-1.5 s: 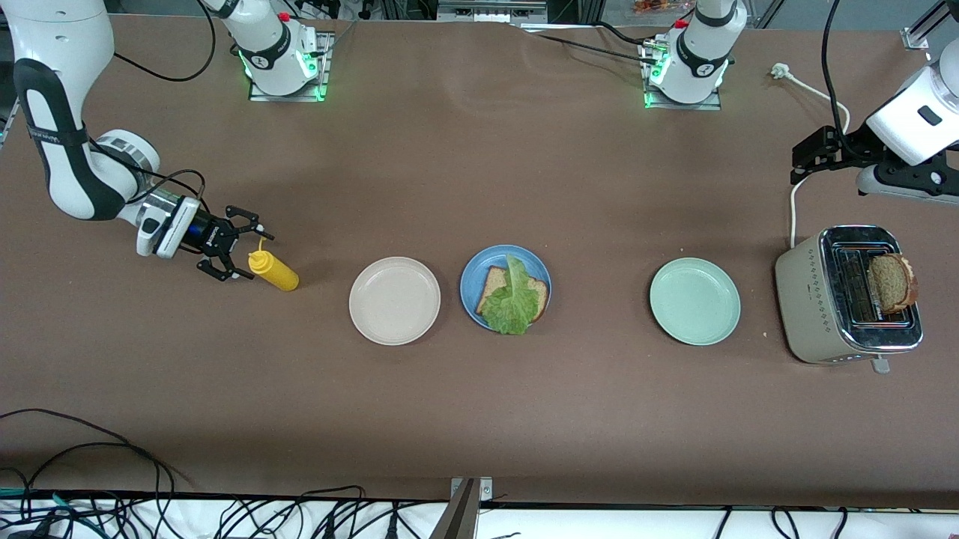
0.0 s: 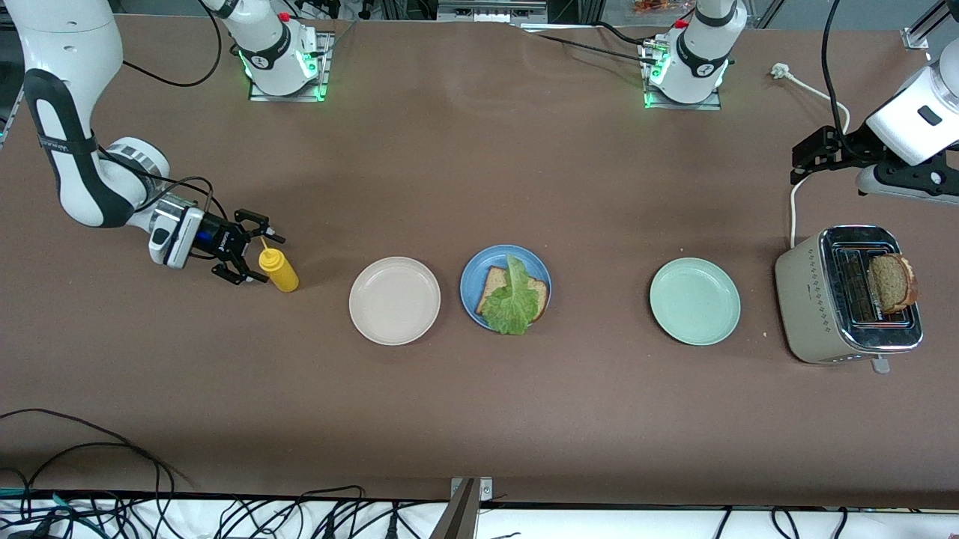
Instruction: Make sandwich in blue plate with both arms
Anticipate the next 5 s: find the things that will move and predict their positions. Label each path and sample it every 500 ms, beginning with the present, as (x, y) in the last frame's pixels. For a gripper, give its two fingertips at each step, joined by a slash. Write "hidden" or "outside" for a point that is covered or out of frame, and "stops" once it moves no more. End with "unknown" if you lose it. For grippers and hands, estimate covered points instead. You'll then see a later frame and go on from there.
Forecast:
yellow mustard bottle: (277, 268) (275, 269) (273, 270) (275, 272) (254, 285) (230, 290) (252, 280) (282, 267) (312, 254) (326, 227) (343, 214)
robot's right gripper: (269, 278)/(285, 243) (266, 285)/(282, 249) (266, 288)/(282, 253) (273, 284)/(282, 265) (253, 296)/(260, 281) (231, 303)/(236, 295) (244, 296)/(250, 290) (269, 290)/(276, 283) (311, 271)/(319, 264) (340, 243)/(346, 237) (353, 228)/(357, 221)

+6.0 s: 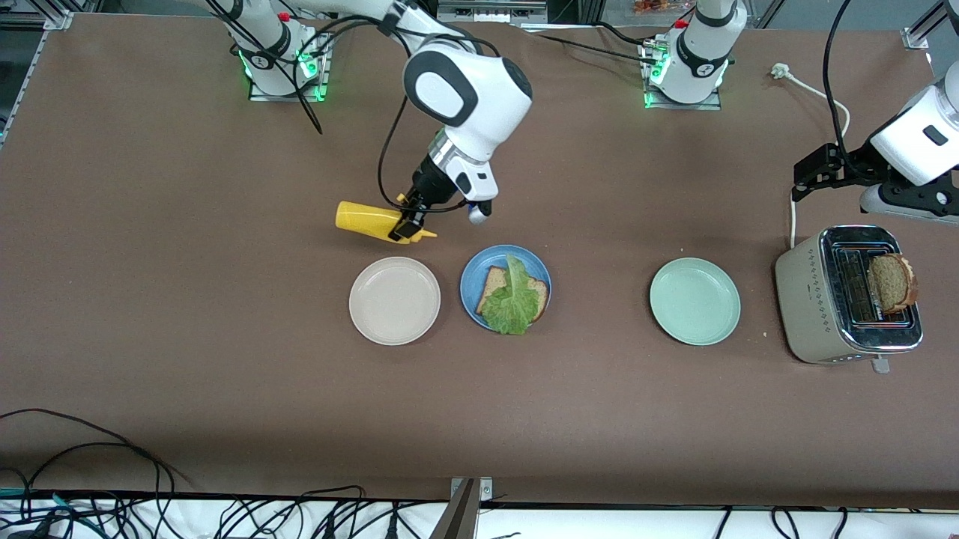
yellow mustard bottle: (379, 223) (414, 244) (439, 253) (439, 257) (436, 262) (436, 256) (413, 240) (376, 235) (339, 253) (263, 268) (248, 268)
robot's right gripper: (392, 240)/(394, 234) (425, 260)/(428, 254) (453, 268)/(455, 262) (451, 270)/(452, 264) (448, 273)/(447, 267) (449, 270)/(449, 264) (429, 254)/(433, 247) (391, 254)/(397, 246) (338, 263)/(343, 253) (270, 278)/(274, 268) (256, 278)/(258, 267)

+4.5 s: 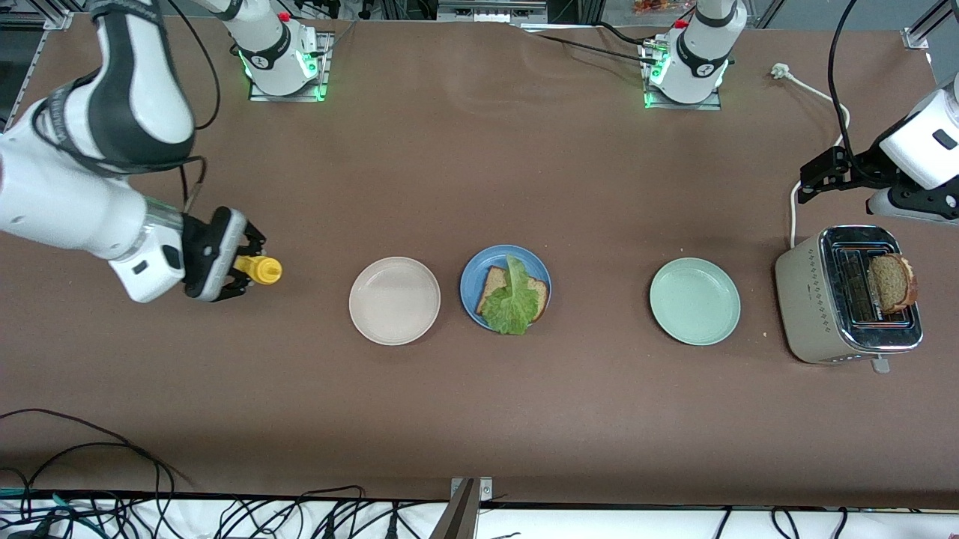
yellow mustard bottle: (258, 269) (249, 268) (263, 261) (273, 253) stops
robot's right gripper: (266, 279)/(270, 268) (257, 277)/(259, 267) (274, 266)/(276, 256) (279, 253)/(279, 244) (275, 250)/(276, 241) (278, 252)/(278, 244) (278, 254)/(278, 245) (278, 255)/(279, 246) (271, 271)/(273, 235) (256, 268)/(258, 227) (234, 261)/(234, 219)

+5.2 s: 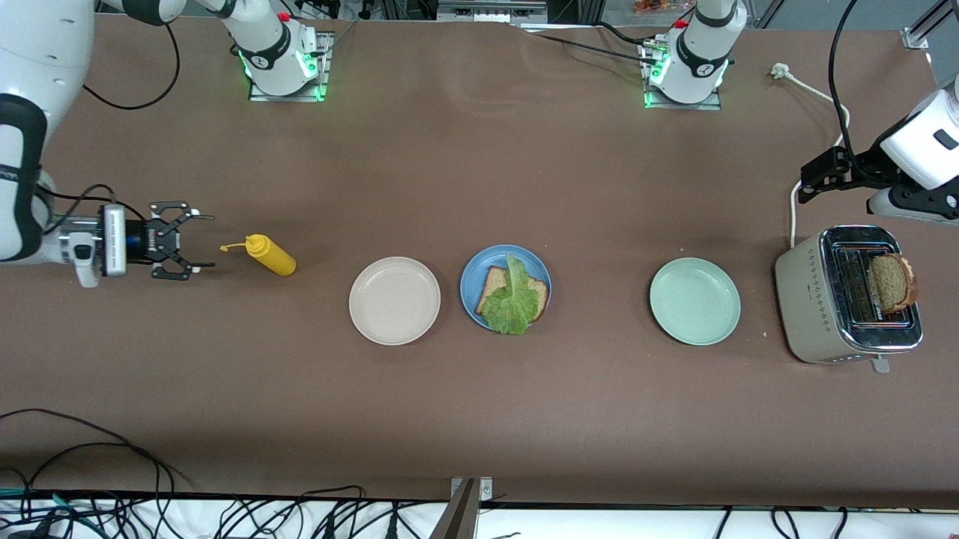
robot's left gripper: (802, 197)/(865, 208) (802, 197)/(865, 208) (802, 197)/(865, 208) (803, 197)/(865, 208) (803, 197)/(865, 208) (803, 197)/(865, 208) (803, 197)/(865, 208) (803, 197)/(865, 208) (805, 198)/(867, 208) (819, 204)/(881, 211) (867, 252)/(918, 249)
robot's right gripper: (214, 261)/(214, 218) (151, 256)/(155, 211) (119, 256)/(143, 214) (97, 248)/(144, 215) (100, 253)/(158, 230) (127, 253)/(187, 242) (131, 248)/(188, 238) (137, 247)/(193, 238) (131, 243)/(186, 235) stops

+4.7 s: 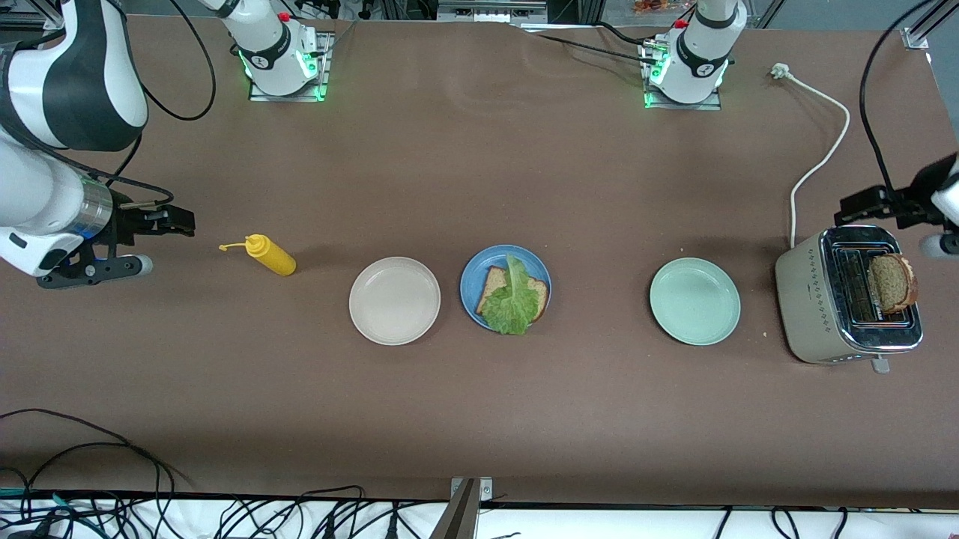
toasted bread slice: (889, 283) (889, 283) (889, 283) (889, 282) (890, 282) (896, 276) (893, 254) (802, 229) (651, 219) (572, 240) (510, 258)
robot's left gripper: (837, 220)/(894, 223) (884, 268)/(934, 267) (885, 281)/(934, 286) (887, 282)/(921, 285) (896, 281)/(903, 282) (904, 273)/(910, 274) (929, 242)/(934, 243) (822, 226)/(827, 228) (660, 208)/(664, 209) (558, 243)/(560, 244) (530, 264)/(532, 265)

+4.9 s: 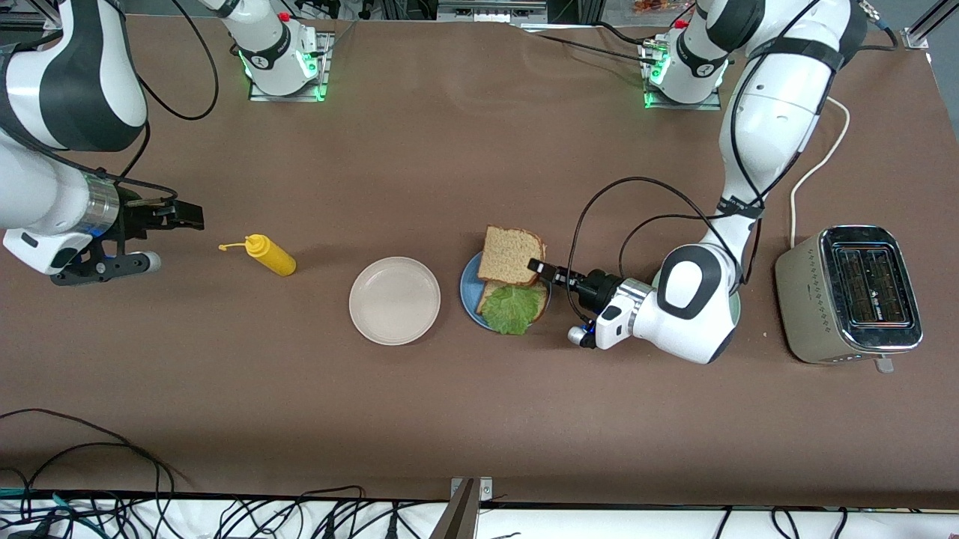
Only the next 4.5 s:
toasted bread slice: (511, 256) (509, 264) (506, 273) stops
robot's left gripper: (529, 261)/(531, 261) (527, 271)/(529, 272) (524, 278)/(525, 280) (525, 279)/(527, 283) (528, 278)/(539, 292) (535, 276)/(557, 292) (572, 267)/(606, 284) (641, 239)/(691, 254) (750, 200)/(811, 208) (775, 172)/(837, 177)

